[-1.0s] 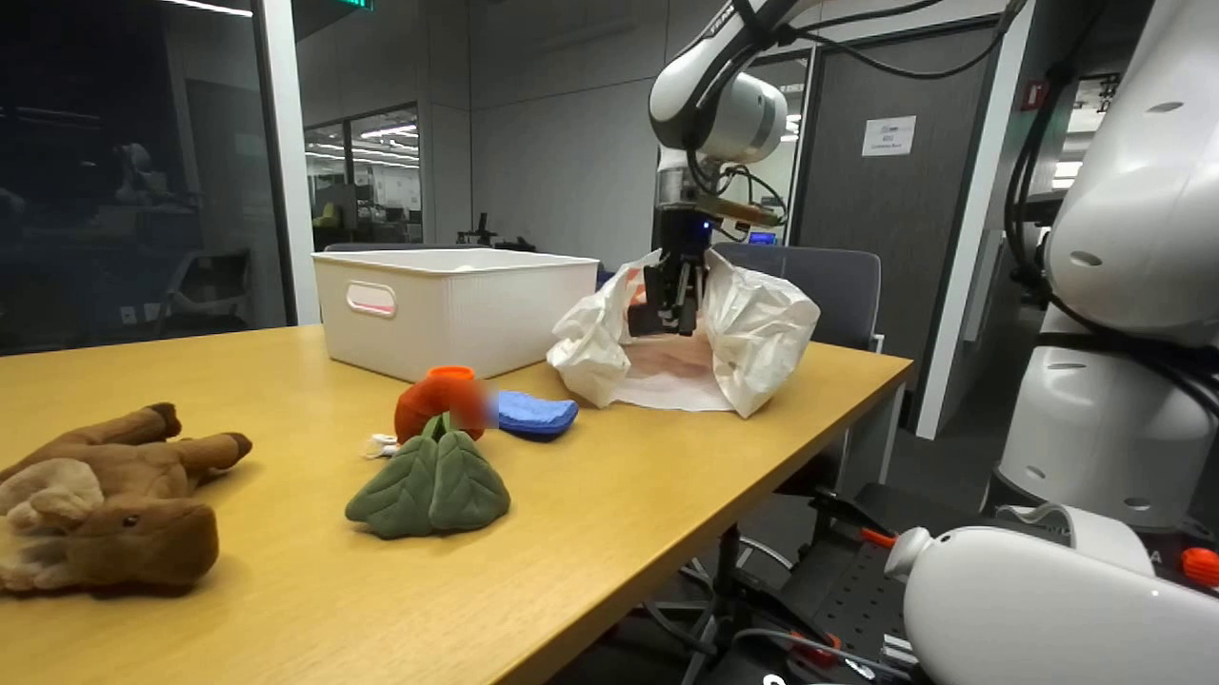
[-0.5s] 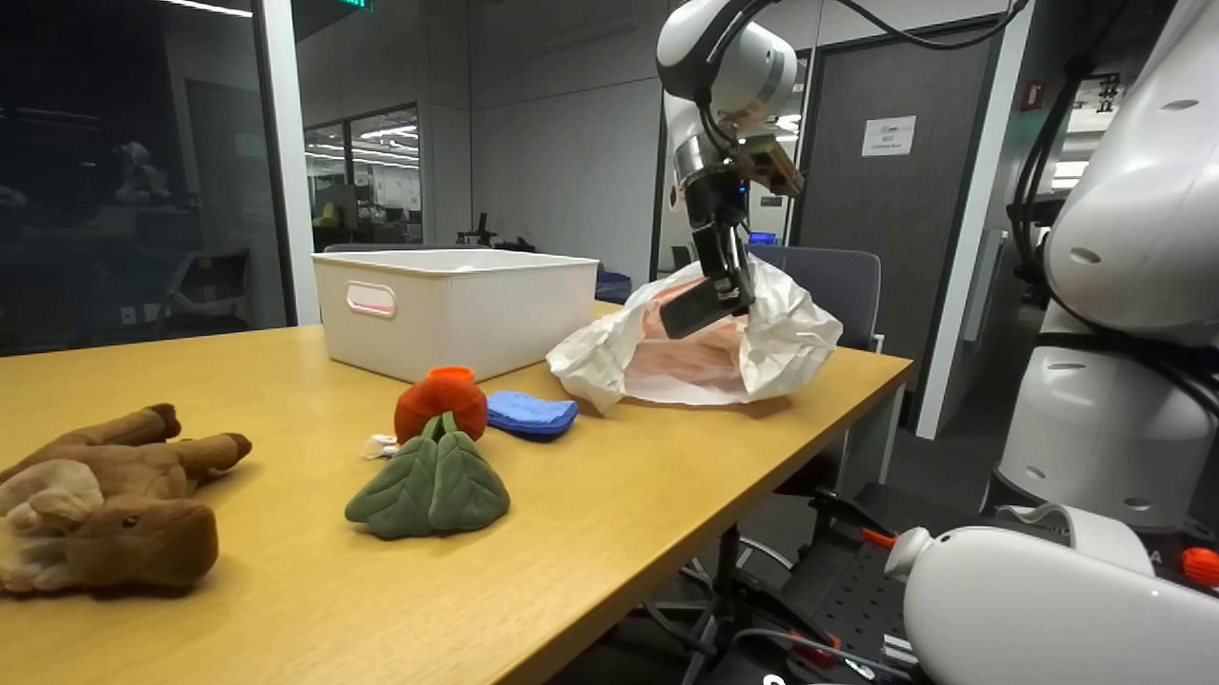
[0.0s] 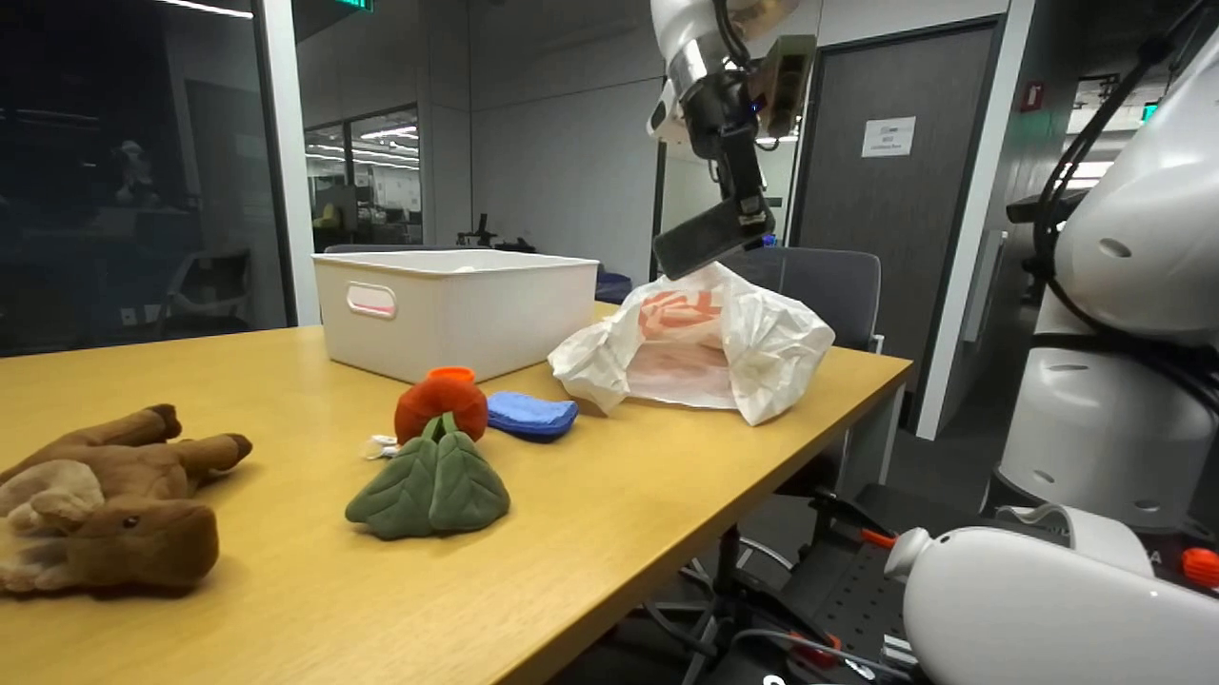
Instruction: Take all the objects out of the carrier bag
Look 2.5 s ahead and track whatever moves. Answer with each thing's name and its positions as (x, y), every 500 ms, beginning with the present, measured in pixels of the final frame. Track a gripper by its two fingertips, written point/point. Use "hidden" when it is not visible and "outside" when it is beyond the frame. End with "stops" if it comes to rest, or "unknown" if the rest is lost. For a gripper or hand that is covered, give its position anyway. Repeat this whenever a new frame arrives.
black whiteboard eraser: (710, 238) (567, 168) (466, 204) (480, 338) (491, 374) (497, 382)
gripper: (757, 249)/(759, 241) (628, 205)/(633, 196) (497, 239)/(495, 243) (510, 319)/(506, 332) (517, 311)/(514, 333) (577, 255)/(573, 270)

